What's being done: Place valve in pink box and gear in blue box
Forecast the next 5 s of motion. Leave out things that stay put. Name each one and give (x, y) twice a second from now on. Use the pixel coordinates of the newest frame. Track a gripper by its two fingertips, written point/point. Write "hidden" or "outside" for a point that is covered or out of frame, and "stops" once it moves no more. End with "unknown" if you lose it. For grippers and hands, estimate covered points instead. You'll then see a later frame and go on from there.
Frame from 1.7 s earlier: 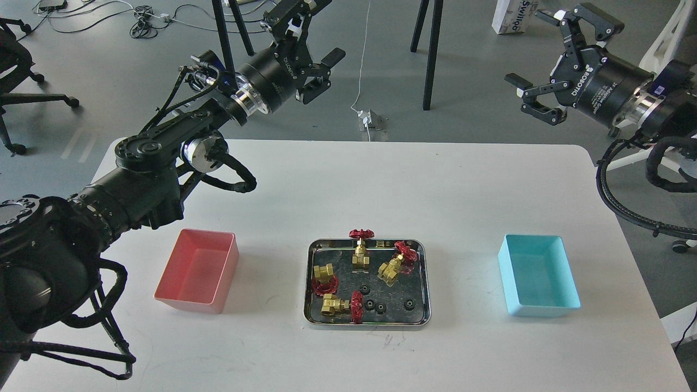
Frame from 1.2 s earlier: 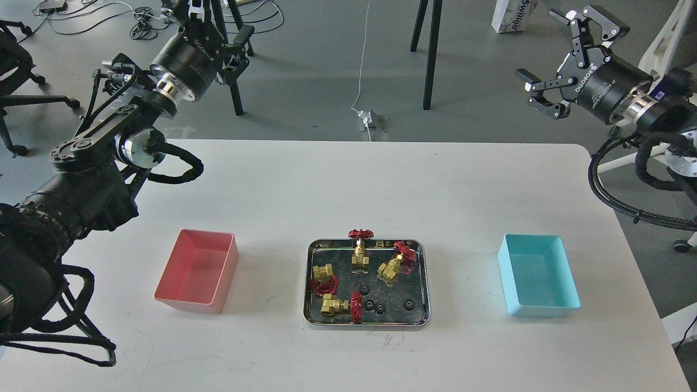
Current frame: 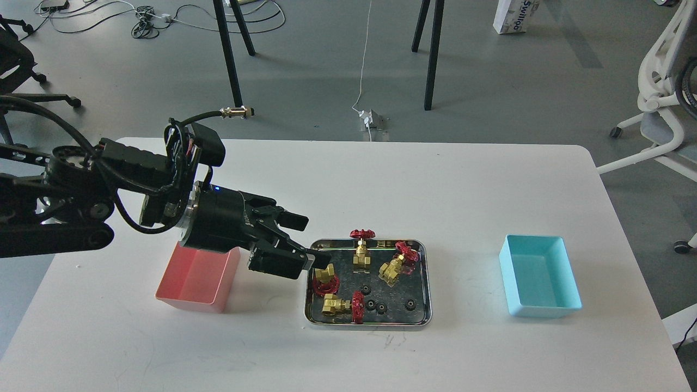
brass valve with red handwheel: (325, 280) (325, 280) (325, 280) (325, 280) (325, 280) (325, 280) (325, 280) (329, 268) (311, 221) (244, 189) (202, 227)
robot's left gripper: (326, 269)/(306, 235) (337, 280)/(321, 243) (337, 280)/(320, 245) (332, 285)/(315, 253) (327, 288)/(313, 261) (324, 289)/(312, 264) (323, 286)/(316, 271) (321, 277)/(317, 269) (319, 225)/(315, 218) (223, 188)/(217, 182) (187, 242)/(182, 236)

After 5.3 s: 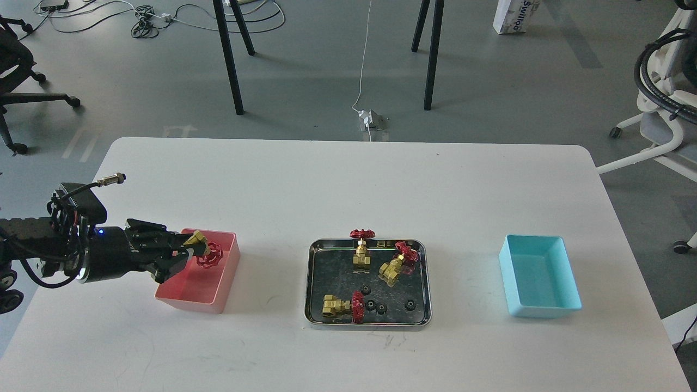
brass valve with red handwheel: (205, 249) (208, 259) (207, 259) (206, 263) stops
robot's left gripper: (195, 254)/(190, 248) (199, 266)/(193, 261) (200, 267)/(194, 261) (201, 270)/(190, 259) (204, 257)/(186, 239) (223, 138)/(206, 146) (331, 68)/(344, 106) (369, 71)/(390, 111) (370, 83)/(391, 123) (372, 88)/(392, 129) (372, 88)/(392, 130)
robot's right gripper: outside outside outside outside outside outside/(561, 20) (392, 169)/(434, 177) (388, 268)/(400, 259) (403, 297)/(417, 282) (406, 309)/(423, 292) (403, 300)/(420, 285)

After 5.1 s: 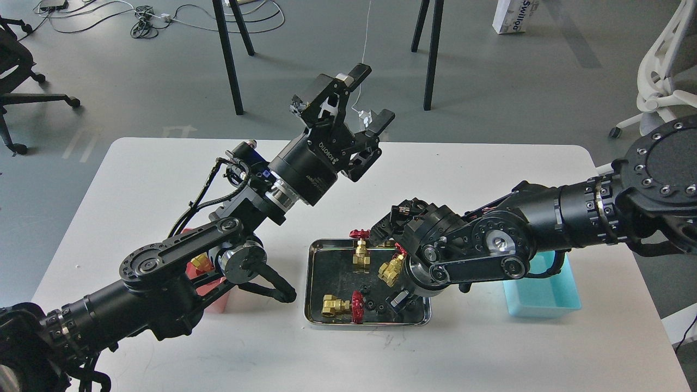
small black gear: (409, 305) hidden (409, 305) hidden hidden hidden (469, 231) (525, 245) (547, 256) (546, 278) (546, 279)
robot's left gripper: (372, 88)/(392, 130) (372, 88)/(392, 130) (373, 88)/(393, 130) (372, 89)/(393, 130) (372, 89)/(393, 131) (372, 88)/(393, 130) (373, 89)/(394, 131) (373, 89)/(395, 132) (373, 89)/(395, 132) (353, 68)/(376, 112) outside/(270, 10)
robot's right gripper: (403, 301)/(420, 286) (404, 307)/(421, 293) (400, 300)/(418, 287) (400, 307)/(418, 294) (403, 311)/(417, 300) (407, 302)/(407, 302) (418, 244)/(418, 244) (548, 251)/(549, 252) (544, 251)/(559, 263) (536, 188)/(564, 221) outside/(525, 20)

